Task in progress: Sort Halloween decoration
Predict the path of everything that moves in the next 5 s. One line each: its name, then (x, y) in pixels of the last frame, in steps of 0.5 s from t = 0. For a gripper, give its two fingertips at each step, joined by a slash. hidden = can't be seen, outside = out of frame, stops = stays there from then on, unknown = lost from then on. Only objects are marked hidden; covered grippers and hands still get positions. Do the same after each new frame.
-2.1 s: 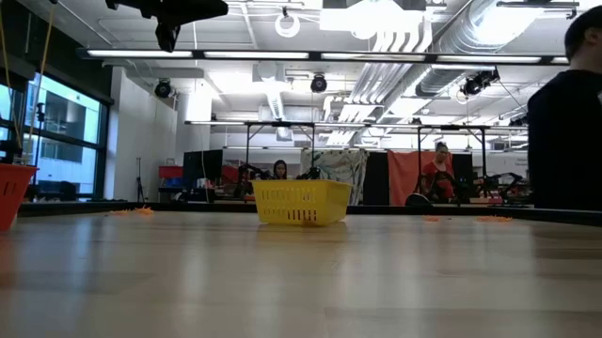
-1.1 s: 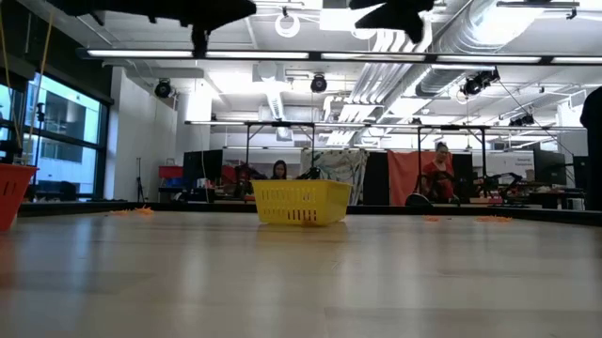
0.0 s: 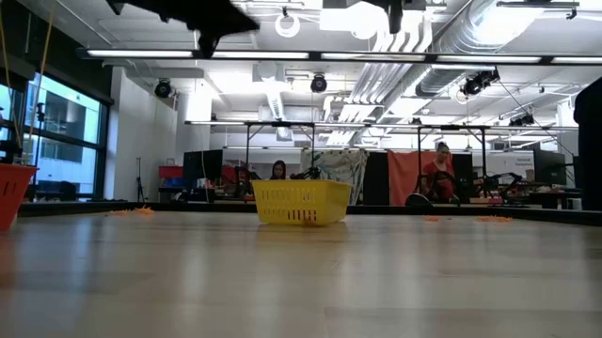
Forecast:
orange plastic spider: (119, 212) (119, 212) (119, 212) (119, 212) (118, 212) (116, 212) (114, 211) (180, 148) (238, 8) hidden hidden
robot's left gripper: (258, 29)/(258, 29) (164, 153)/(166, 153) (120, 196)/(128, 198) (119, 204)/(128, 208) (127, 206)/(137, 209) (117, 210)/(125, 215) (120, 213)/(120, 214) (183, 148)/(183, 148) (241, 1)/(241, 1) outside outside
robot's right gripper: outside (340, 6)/(340, 6) (333, 24)/(333, 24) (331, 28)/(331, 28) (331, 28)/(331, 28) (332, 32)/(332, 32) (333, 35)/(333, 35) (332, 32)/(332, 32) outside outside outside

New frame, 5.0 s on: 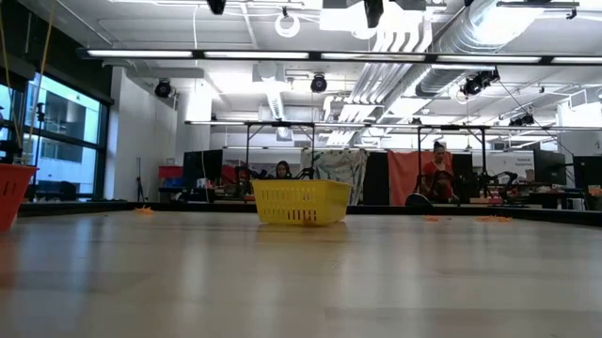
robot's left gripper: outside outside outside outside outside (183, 45)/(179, 29) (261, 24)/(265, 9) (264, 18)/(266, 2) (264, 19)/(266, 3) stops
robot's right gripper: outside outside (328, 3)/(328, 3) (328, 4)/(328, 4) (328, 4)/(328, 4) (328, 4)/(328, 4) outside outside (378, 91)/(379, 91) (422, 180)/(434, 181) (421, 212)/(437, 216)

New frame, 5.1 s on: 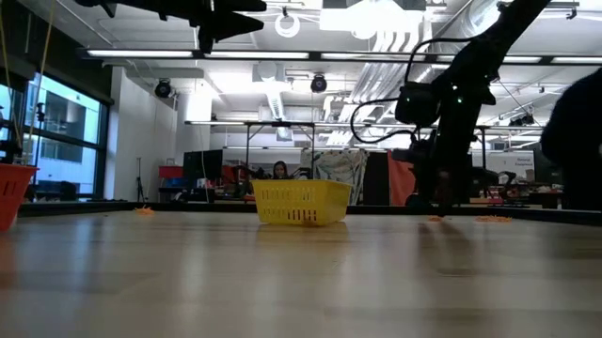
orange plastic spider: (435, 219) (435, 219) (424, 203) (403, 179) (340, 44) hidden hidden hidden hidden hidden hidden
robot's left gripper: (263, 23)/(266, 8) (263, 24)/(266, 8) (262, 28)/(265, 13) (254, 26)/(258, 12) (259, 15)/outside (259, 0)/outside (259, 4)/outside outside outside outside outside
robot's right gripper: (422, 212)/(438, 215) (424, 206)/(440, 208) (429, 222)/(443, 223) (403, 180)/(404, 181) (331, 11)/(331, 11) outside outside outside (2, 6)/(4, 8) outside outside

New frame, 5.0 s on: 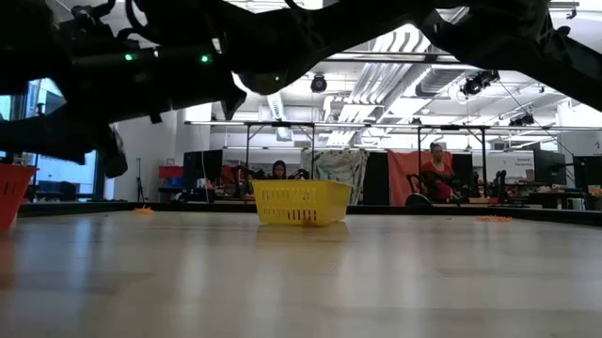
orange plastic spider: (145, 210) (145, 210) (145, 210) (145, 210) (145, 210) (145, 210) (145, 210) (145, 210) (145, 210) (123, 212) (109, 212)
robot's left gripper: outside outside outside outside outside (256, 9)/outside (214, 112)/(224, 105) (161, 191)/(173, 191) (149, 200)/(156, 201) (143, 206)/(149, 208) (147, 204)/(148, 204)
robot's right gripper: outside (169, 105)/(172, 133) (387, 123)/(369, 156) outside outside outside outside/(343, 22) outside/(344, 26) (337, 2)/(345, 28) (338, 7)/(347, 32) (339, 9)/(347, 34)

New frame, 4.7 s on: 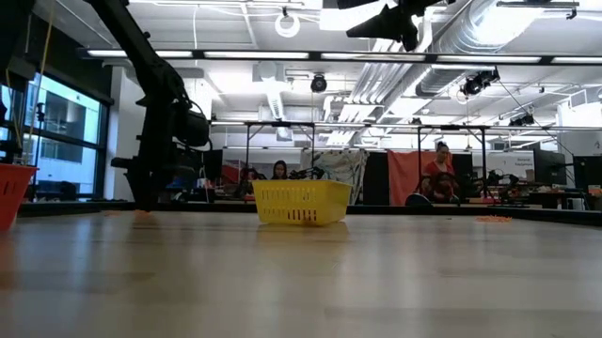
orange plastic spider: (143, 211) (143, 211) (143, 211) (142, 211) (141, 211) (119, 213) (113, 214) (113, 214) (114, 214) (125, 214) (124, 214)
robot's left gripper: (142, 209)/(147, 210) (148, 200)/(149, 200) (148, 200)/(153, 201) (145, 205)/(153, 206) (144, 211)/(147, 212) (174, 179)/(174, 179) (161, 147)/(161, 147) (124, 184)/(130, 182) (101, 210)/(108, 213) (127, 210)/(133, 212) (128, 213)/(133, 213)
robot's right gripper: (339, 8)/(347, 34) (339, 9)/(347, 34) (340, 11)/(348, 37) (340, 12)/(349, 38) (341, 15)/(350, 40) (341, 18)/(351, 42) (340, 12)/(348, 36) (341, 18)/(350, 40) (341, 24)/(350, 46) stops

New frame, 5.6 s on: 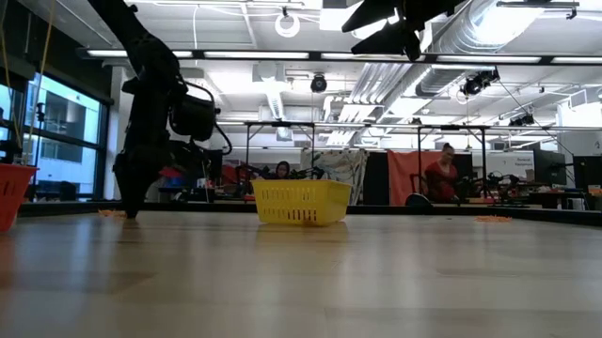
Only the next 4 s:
orange plastic spider: (123, 214) (134, 214) (136, 214) (135, 214) (150, 197) (170, 176) (189, 155) hidden hidden
robot's left gripper: (133, 216)/(133, 216) (182, 154)/(182, 154) (132, 194)/(139, 195) (131, 216)/(140, 218) (138, 217)/(141, 218) (144, 215)/(144, 215) (186, 153)/(186, 153) (248, 2)/(248, 2) outside
robot's right gripper: (342, 31)/(352, 51) (344, 34)/(354, 54) (344, 33)/(353, 53) (343, 32)/(352, 53) (343, 32)/(352, 53) (343, 32)/(352, 53) (343, 32)/(352, 53) outside/(327, 1) outside

